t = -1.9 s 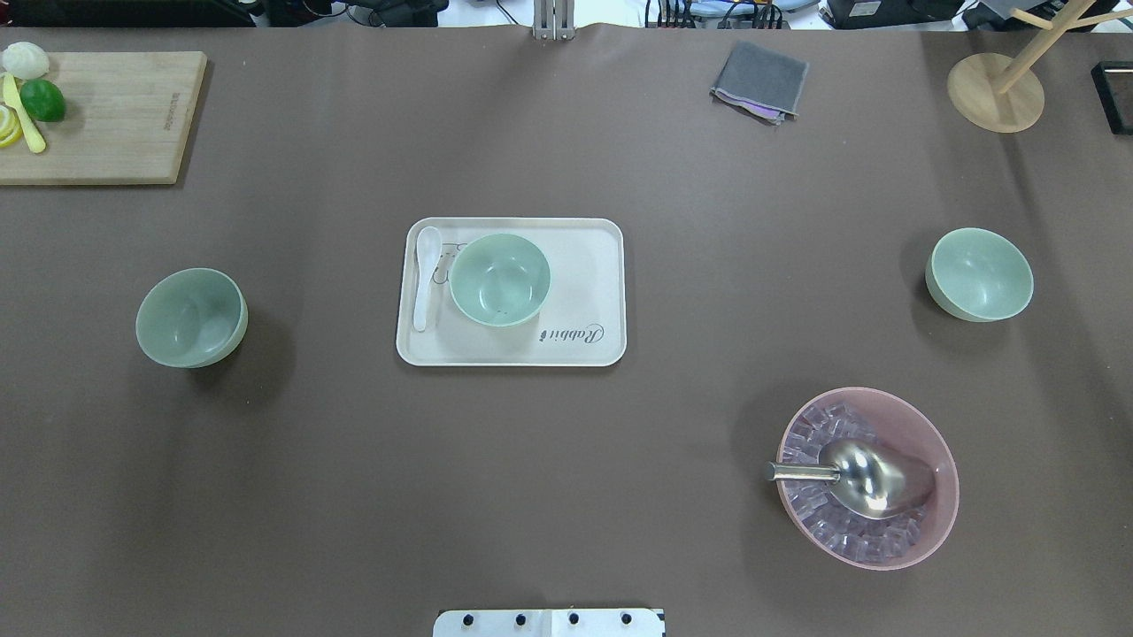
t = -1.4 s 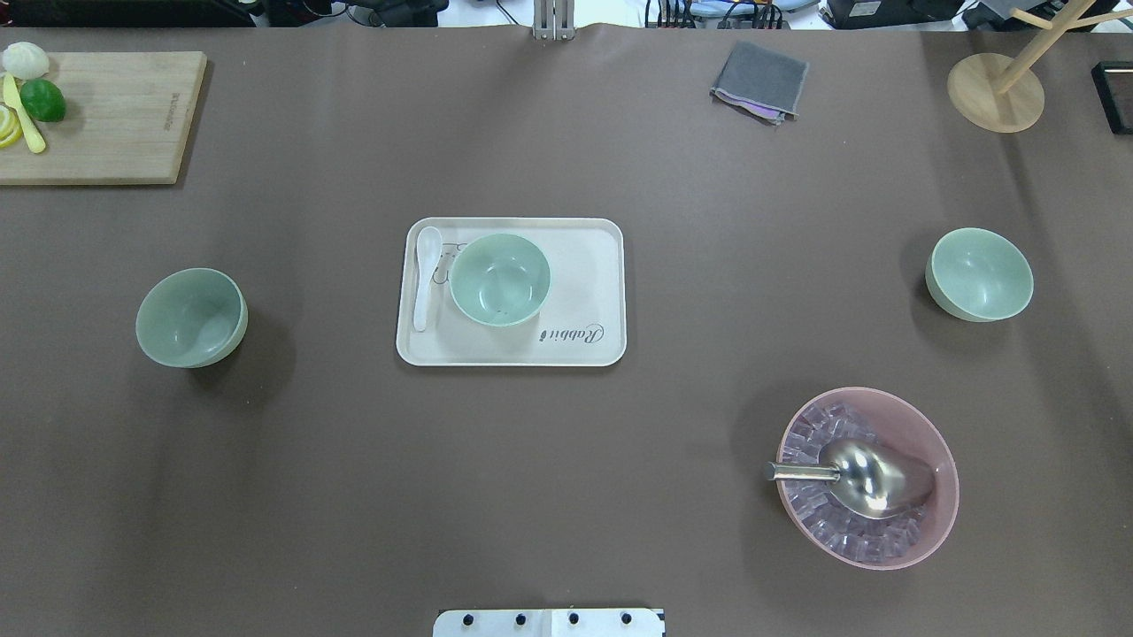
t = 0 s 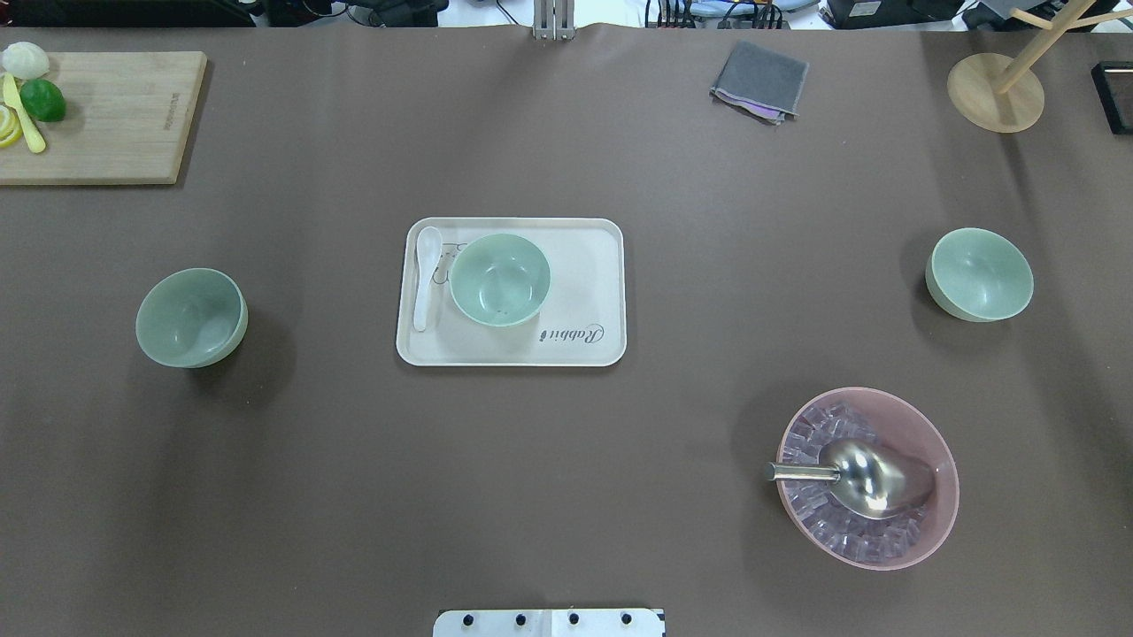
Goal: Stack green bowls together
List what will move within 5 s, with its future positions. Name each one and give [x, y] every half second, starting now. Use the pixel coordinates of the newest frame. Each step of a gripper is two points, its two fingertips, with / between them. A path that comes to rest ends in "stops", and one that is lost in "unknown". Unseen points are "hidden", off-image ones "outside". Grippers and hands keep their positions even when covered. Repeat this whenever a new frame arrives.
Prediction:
light green bowl: [979, 274] [979, 274] [979, 274] [979, 274] [972, 269] [954, 255] [900, 197] [761, 173] [648, 187] [581, 208] [527, 228]
light green bowl: [191, 318] [191, 318] [191, 318] [191, 318] [191, 318] [191, 318] [191, 318] [191, 318] [196, 316] [221, 307] [250, 292]
robot's left gripper: outside outside outside/[25, 209] [9, 217]/[77, 217] [16, 216]/[84, 217] [20, 213]/[88, 214] [60, 229]/[127, 231] [107, 267]/[167, 274] [127, 294]/[173, 301] [173, 306]/[178, 306] [202, 294]/[204, 294]
robot's right gripper: outside [1102, 249]/outside [1037, 246]/[1095, 235] [1010, 261]/[1063, 251] [1009, 267]/[1033, 262] [988, 252]/[991, 252] [942, 198]/[944, 198] [797, 185]/[800, 186] [690, 200]/[693, 201] [626, 223]/[630, 224] [570, 247]/[573, 248]

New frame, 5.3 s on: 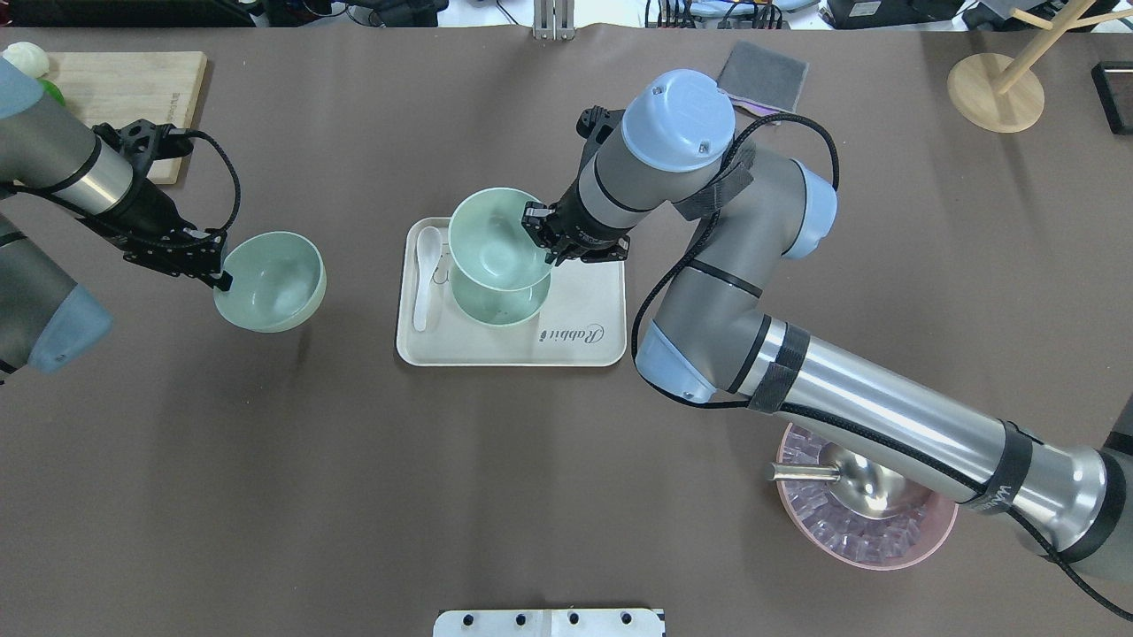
light green bowl: [501, 239] [499, 264] [501, 274] stops
light green bowl: [269, 281] [297, 241] [347, 204] [413, 189] [468, 226] [488, 259] [497, 277] stops
robot's left gripper: [224, 283]/[227, 283] [248, 247]/[250, 247] [293, 210]/[295, 209] [367, 208]/[370, 207] [420, 245]/[423, 244] [439, 272]/[442, 271] [435, 279]/[459, 272] [323, 211]/[384, 191] [106, 177]/[167, 177] outside outside
robot's right gripper: [550, 259]/[554, 260] [539, 273]/[542, 275] [545, 271]/[587, 287] [652, 203]/[714, 232] [752, 176]/[812, 200] [781, 163]/[840, 184] [808, 149]/[867, 170] [856, 123]/[915, 142] [984, 129]/[1046, 130] [1102, 143]/outside outside

